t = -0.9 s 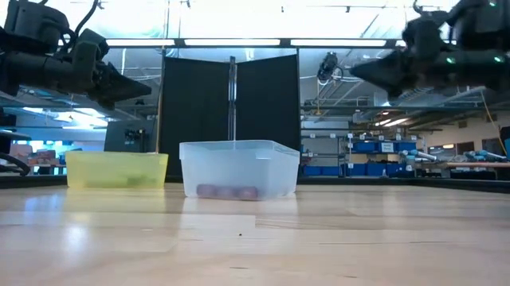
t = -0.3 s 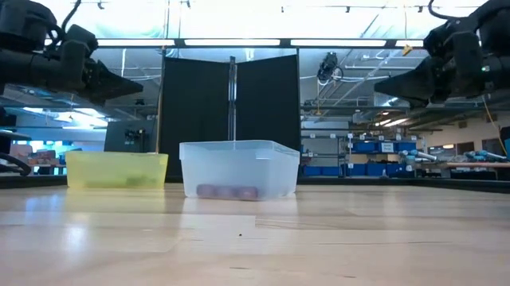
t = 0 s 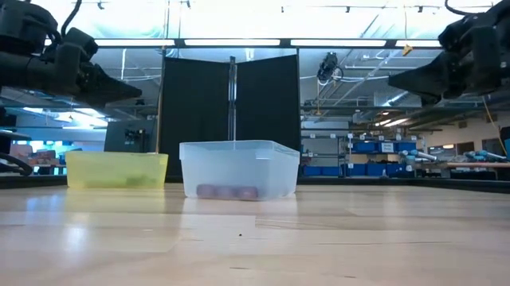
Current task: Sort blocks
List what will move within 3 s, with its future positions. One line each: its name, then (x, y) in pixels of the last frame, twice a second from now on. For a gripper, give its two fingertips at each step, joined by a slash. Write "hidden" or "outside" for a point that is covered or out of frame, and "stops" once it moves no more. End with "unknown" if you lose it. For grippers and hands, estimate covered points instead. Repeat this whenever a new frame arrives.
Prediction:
robot's left gripper: (139, 94)/(139, 93) (140, 88)/(140, 88) (141, 84)/(140, 83) (141, 73)/(141, 72) stops
robot's right gripper: (387, 83)/(387, 83) (405, 68)/(405, 68) (410, 65)/(407, 67) stops

